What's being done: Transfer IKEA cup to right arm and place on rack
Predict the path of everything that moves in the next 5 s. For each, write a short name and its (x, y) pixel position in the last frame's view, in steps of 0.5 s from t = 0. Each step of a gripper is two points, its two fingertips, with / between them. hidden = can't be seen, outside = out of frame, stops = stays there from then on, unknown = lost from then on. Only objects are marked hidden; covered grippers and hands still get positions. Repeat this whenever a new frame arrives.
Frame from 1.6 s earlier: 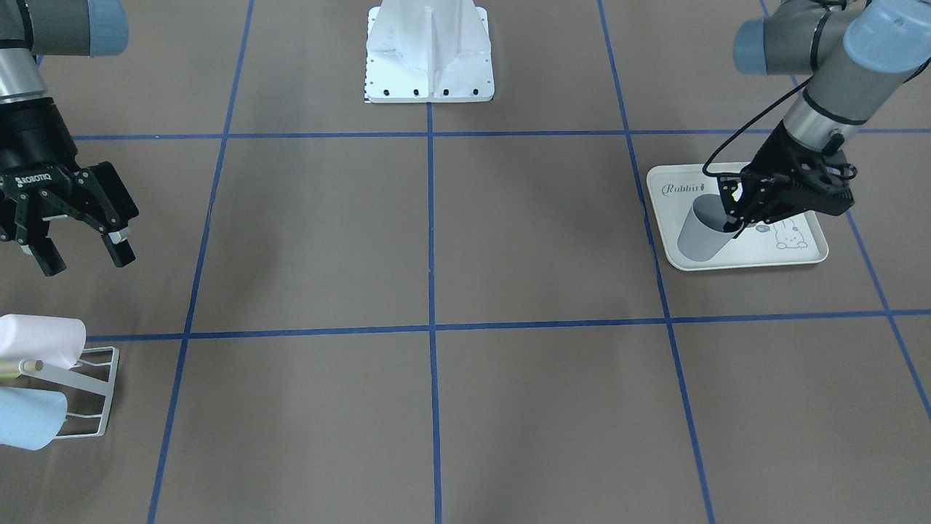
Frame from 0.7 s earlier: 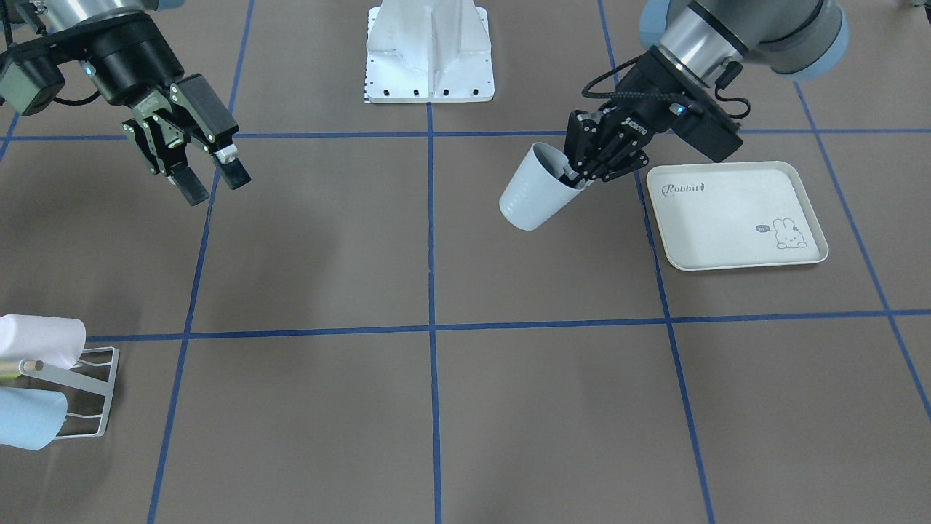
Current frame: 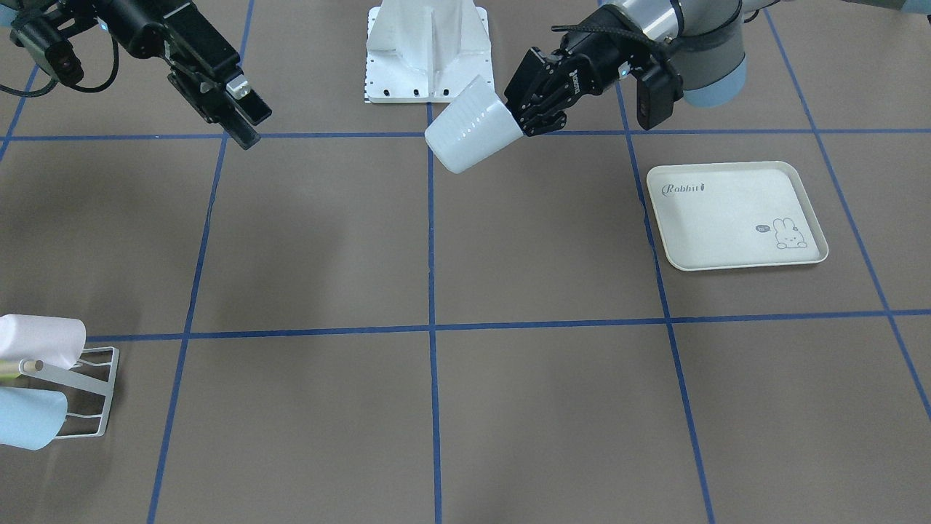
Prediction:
pale grey IKEA cup: (473, 127) (447, 107) (422, 87) (397, 67) (385, 56) (379, 50) (376, 46) (373, 42) (370, 40) (367, 39) (356, 57)
robot's left gripper: (485, 141)/(484, 140) (455, 113)/(454, 111) (425, 98)/(425, 96) (410, 90)/(410, 89) (393, 78)/(393, 76) (390, 70)/(390, 69) (386, 64)/(386, 63) (383, 63)/(383, 61) (378, 61)/(377, 59) (376, 61)/(375, 59) (381, 70)/(373, 45)
robot's right gripper: (267, 120)/(256, 143) (279, 77)/(287, 103) (319, 69)/(322, 93) (334, 61)/(336, 86) (339, 54)/(341, 80) (339, 55)/(342, 80) (341, 54)/(344, 78) (342, 54)/(345, 78) (342, 54)/(345, 78) (349, 64)/(351, 80) (348, 66)/(350, 82)

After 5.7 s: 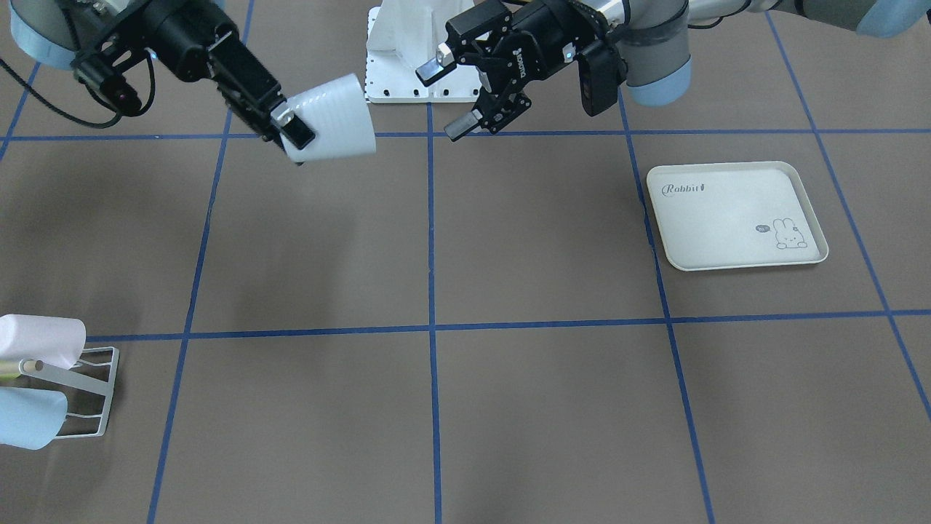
pale grey IKEA cup: (329, 119) (175, 234) (61, 319) hidden hidden hidden hidden hidden hidden hidden hidden
robot's left gripper: (448, 134)/(422, 83) (491, 172)/(453, 129) (527, 185)/(476, 150) (561, 202)/(504, 176) stops
robot's right gripper: (309, 146)/(306, 161) (188, 267)/(168, 274) outside outside outside outside outside outside outside outside outside

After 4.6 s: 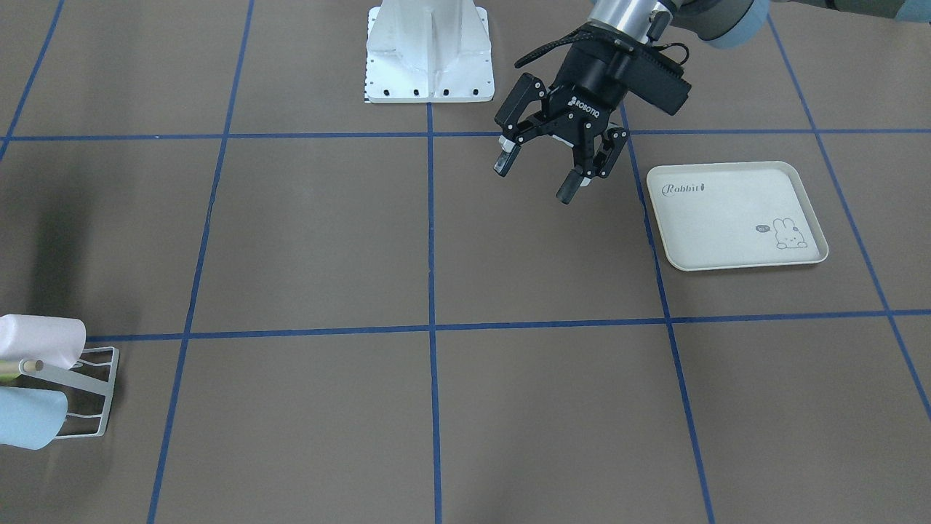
robot's left gripper: (560, 201)/(502, 175) (563, 202)/(505, 176) (616, 220)/(552, 197) (763, 230)/(690, 209) (928, 194)/(849, 169) outside outside outside outside outside outside

